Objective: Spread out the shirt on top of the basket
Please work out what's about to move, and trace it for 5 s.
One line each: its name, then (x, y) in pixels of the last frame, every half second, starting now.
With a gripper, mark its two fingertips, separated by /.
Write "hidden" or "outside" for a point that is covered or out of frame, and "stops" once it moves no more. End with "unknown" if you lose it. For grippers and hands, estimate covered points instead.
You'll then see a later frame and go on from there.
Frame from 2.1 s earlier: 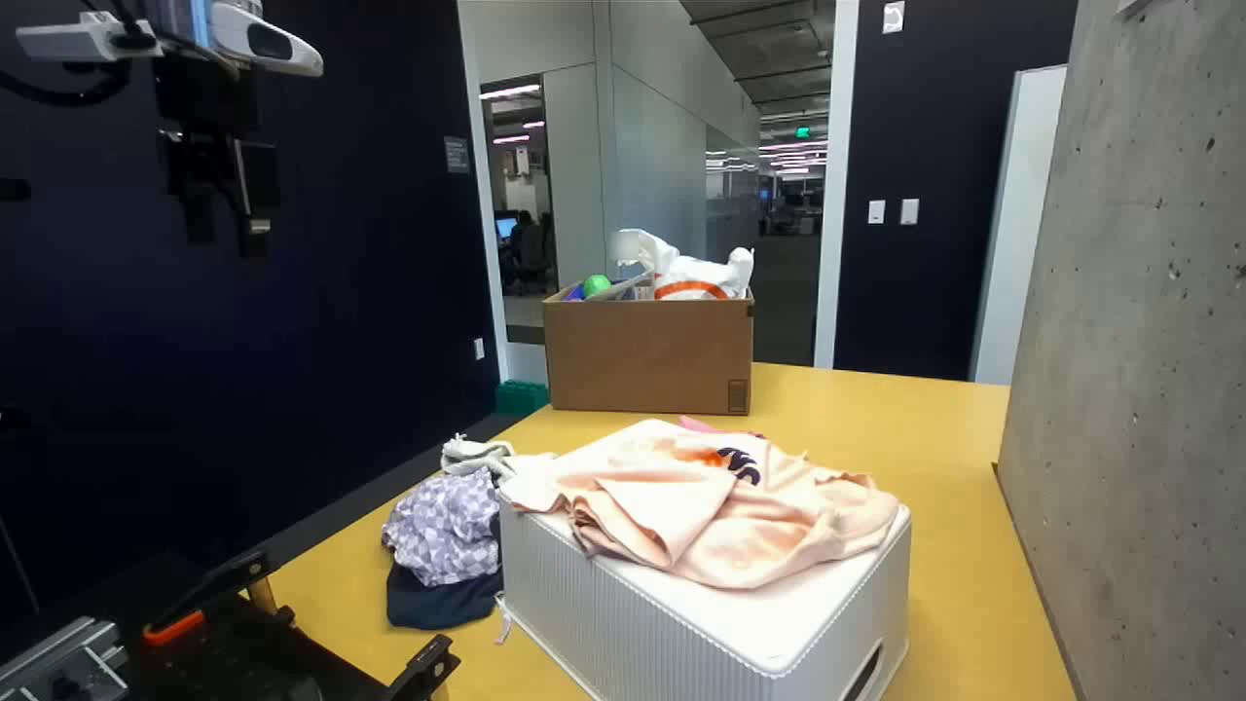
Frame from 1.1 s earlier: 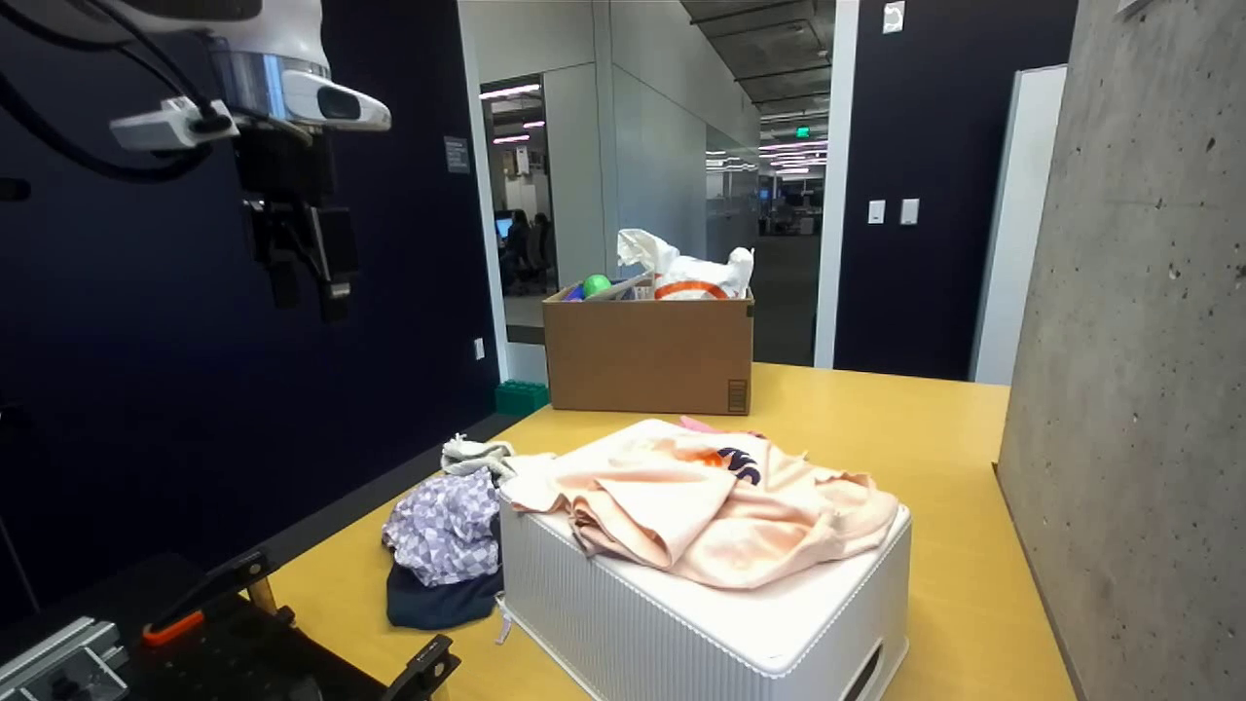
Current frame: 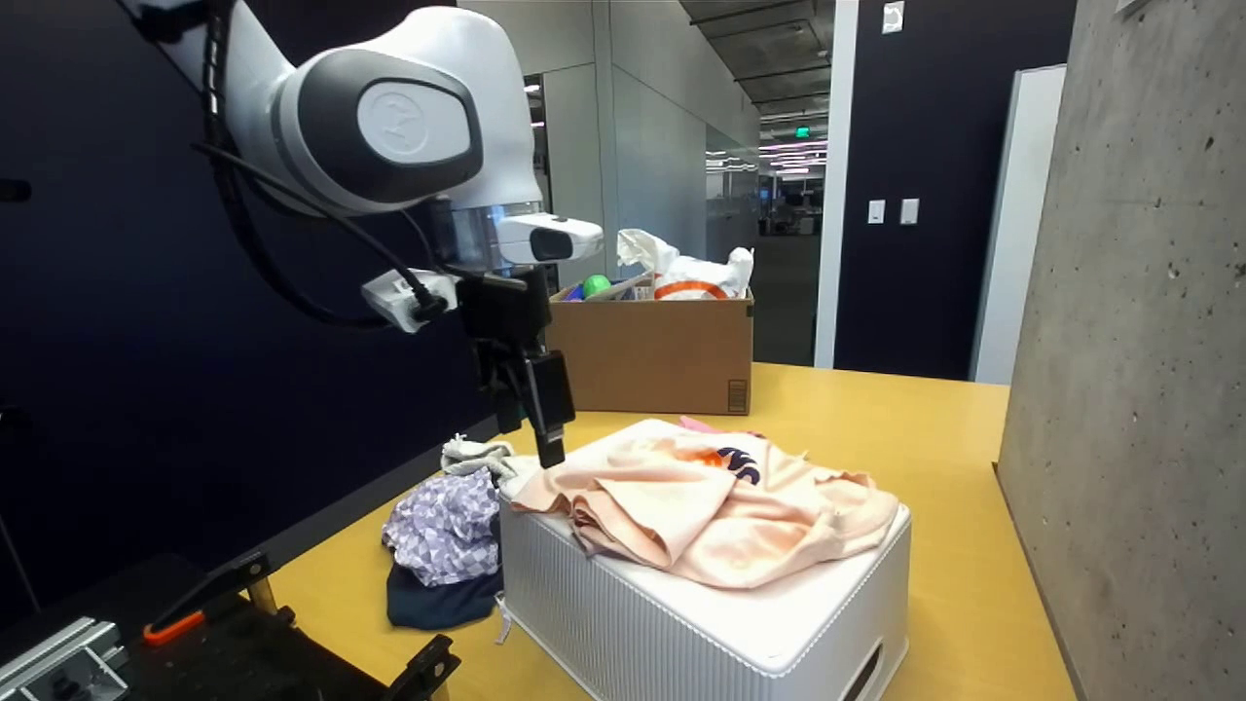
peach printed shirt: (699, 502) (699, 502) (699, 502) (699, 502) (698, 501) (685, 497) (666, 488) (647, 476) (628, 465) (616, 460) (607, 458)
gripper: (549, 463)/(510, 432) (572, 468)/(534, 440) (554, 498)/(518, 467) (546, 514)/(520, 487) (541, 499)/(533, 492) (512, 487)/(510, 485) (476, 429)/(474, 428) (488, 349)/(485, 348) (528, 298)/(525, 297) (566, 294)/(564, 293) (547, 300)/(544, 299)

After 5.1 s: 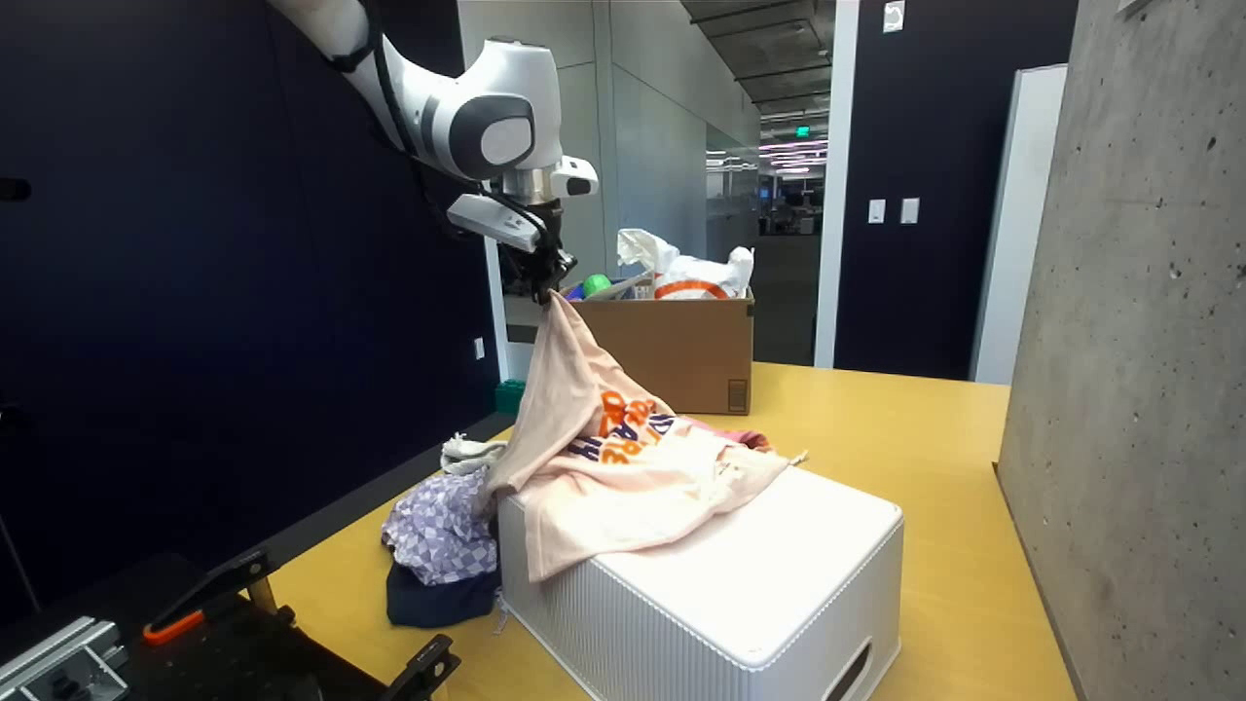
peach printed shirt: (605, 458) (616, 483) (617, 485) (617, 485) (617, 485) (617, 485) (617, 485) (617, 486) (618, 488) (621, 495) (634, 513)
gripper: (545, 302)/(541, 301) (540, 319)/(513, 308) (505, 349)/(467, 324) (528, 427)/(499, 384) (586, 481)/(558, 425) (610, 523)/(582, 463) (646, 500)/(612, 449) (651, 507)/(617, 460) (663, 516)/(624, 472) (669, 532)/(629, 490) (684, 557)/(647, 510)

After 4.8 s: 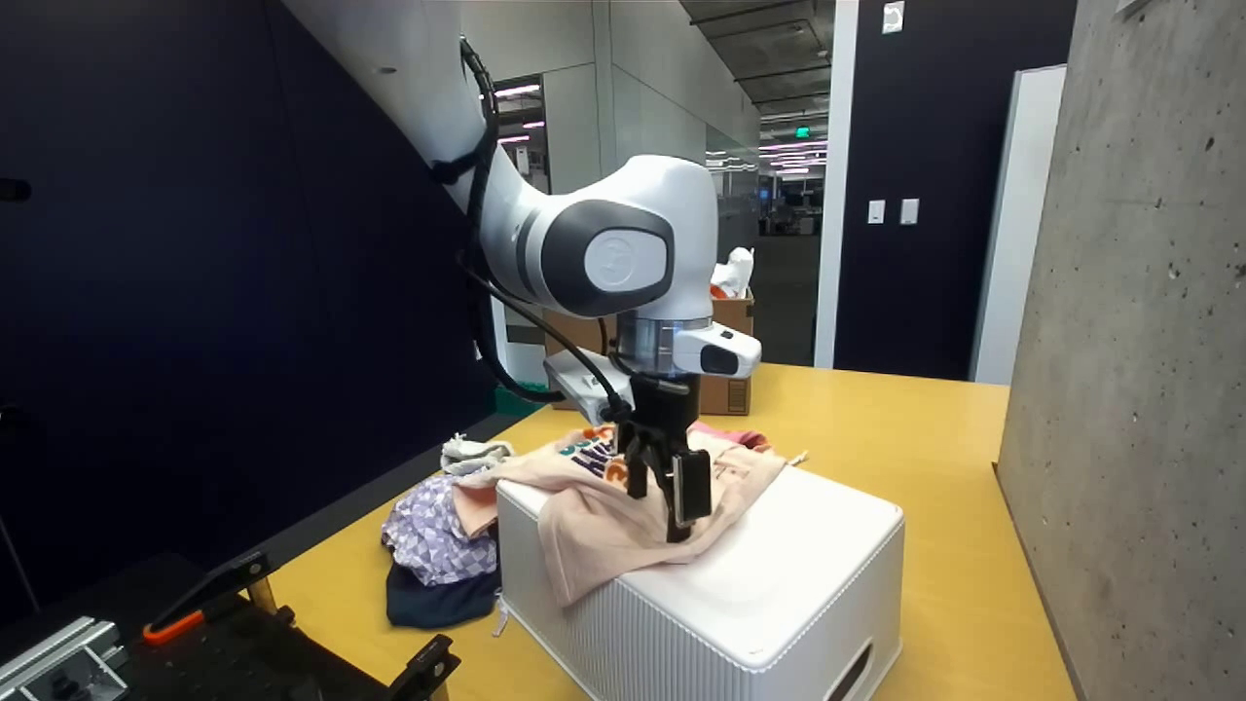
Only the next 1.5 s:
peach printed shirt: (625, 502) (647, 530) (677, 556) (689, 566)
gripper: (676, 544)/(638, 500) (700, 590)/(664, 537) (738, 675)/(699, 605) (740, 693)/(705, 623)

